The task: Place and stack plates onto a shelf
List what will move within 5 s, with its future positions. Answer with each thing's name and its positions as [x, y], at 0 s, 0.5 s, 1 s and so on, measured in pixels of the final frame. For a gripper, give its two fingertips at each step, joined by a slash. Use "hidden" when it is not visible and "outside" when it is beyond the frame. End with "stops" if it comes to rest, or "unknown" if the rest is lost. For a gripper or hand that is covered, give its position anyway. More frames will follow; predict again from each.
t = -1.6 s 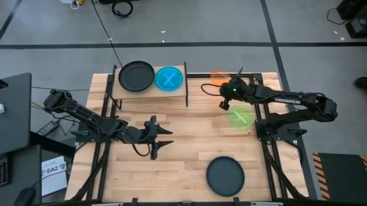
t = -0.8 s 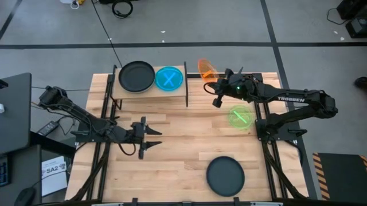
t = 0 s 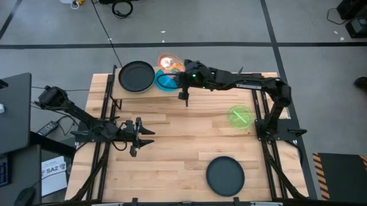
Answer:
orange translucent plate: [171, 64] [169, 69] [167, 73] [168, 73] [168, 75] [169, 78] stops
robot's right gripper: [174, 79]/[174, 79] [170, 84]/[170, 83] [170, 87]/[171, 87] [172, 85]/[172, 85] [172, 85]/[172, 84] [171, 87]/[172, 82] [169, 89]/[170, 82] [168, 106]/[168, 99] [197, 138]/[195, 131] [213, 157]/[211, 150] [219, 162]/[217, 156]

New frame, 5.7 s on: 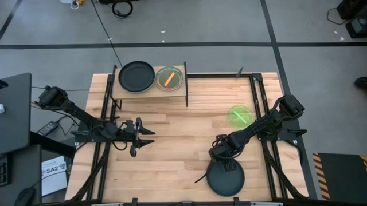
dark teal plate: [225, 176] [227, 177] [214, 172] [184, 145] [170, 130] [166, 121] [164, 118] [162, 116] [161, 118] [161, 118] [161, 113]
robot's left gripper: [155, 134]/[154, 141] [155, 134]/[154, 141] [155, 134]/[154, 141] [155, 124]/[156, 130] [154, 114]/[158, 120] [151, 110]/[155, 115] [147, 106]/[151, 110] [147, 107]/[148, 108] stops
robot's right gripper: [224, 161]/[222, 155] [223, 160]/[223, 158] [214, 154]/[214, 154] [193, 131]/[194, 131] [183, 118]/[183, 117] [181, 111]/[182, 110] [179, 108]/[180, 107] [178, 107]/[179, 107] [176, 110]/[178, 109] [172, 109]/[175, 104] [182, 100]/[185, 94]

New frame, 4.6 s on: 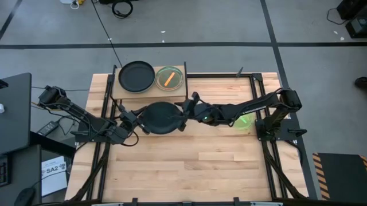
dark teal plate: [161, 118] [161, 112] [151, 83] [140, 69] [135, 65] [135, 66] [136, 67] [136, 68] [136, 75] stops
robot's left gripper: [147, 107]/[147, 107] [145, 102]/[146, 102] [132, 81]/[132, 81] [121, 71]/[121, 71] [117, 68]/[117, 68] [118, 69]/[118, 69] [119, 70]/[119, 69] [119, 70]/[119, 69] [117, 69]/[119, 69] [115, 69]/[120, 68] [122, 70]/[127, 69]
robot's right gripper: [172, 108]/[175, 103] [187, 101]/[190, 95] [195, 116]/[197, 110] [192, 122]/[193, 116] stops

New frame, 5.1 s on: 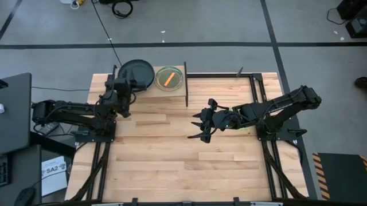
green translucent plate: [240, 117] [240, 117] [240, 117] [240, 117] [240, 117] [240, 117] [240, 117] [240, 117] [240, 116] [239, 113] [237, 110]
robot's left gripper: [126, 70]/[132, 70] [145, 84]/[149, 86] [160, 110]/[162, 115] [161, 115]/[163, 120] stops
robot's right gripper: [192, 122]/[193, 116] [193, 123]/[195, 117] [204, 123]/[206, 118] [229, 116]/[232, 111] [233, 114]/[237, 110] [228, 119]/[231, 116] [226, 122]/[229, 118] [226, 121]/[230, 118] [227, 121]/[230, 117] [228, 120]/[229, 118] [229, 118]/[229, 118]

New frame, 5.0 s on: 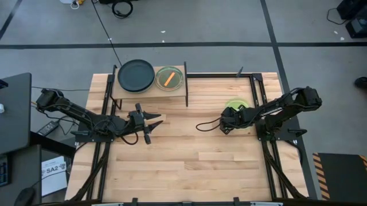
green translucent plate: [237, 110] [232, 110] [220, 107] [208, 99] [197, 85] [190, 74] [183, 66] [171, 64] [168, 69] [167, 72] [167, 74]
robot's right gripper: [229, 118]/[229, 118] [225, 118]/[225, 117] [215, 114]/[216, 114] [204, 107]/[204, 107] [196, 96]/[196, 96] [190, 86]/[190, 86] [185, 79]/[185, 78] [174, 76]/[174, 75] [165, 78]/[165, 78] [167, 82]/[167, 82] [167, 82]/[167, 82]

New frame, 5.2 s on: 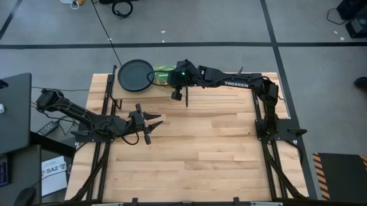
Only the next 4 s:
robot's left gripper: [161, 116]/[163, 121] [161, 116]/[163, 121] [162, 117]/[163, 122] [164, 113]/[165, 119] [150, 105]/[151, 111] [135, 103]/[136, 108] [136, 106]/[136, 111] [139, 108]/[140, 113] [138, 104]/[140, 108]
robot's right gripper: [167, 83]/[167, 82] [168, 82]/[169, 78] [167, 84]/[169, 78] [164, 97]/[164, 93] [187, 96]/[187, 96] [212, 104]/[212, 103] [224, 108]/[224, 108] [231, 112]/[231, 111] [235, 116]/[234, 115]

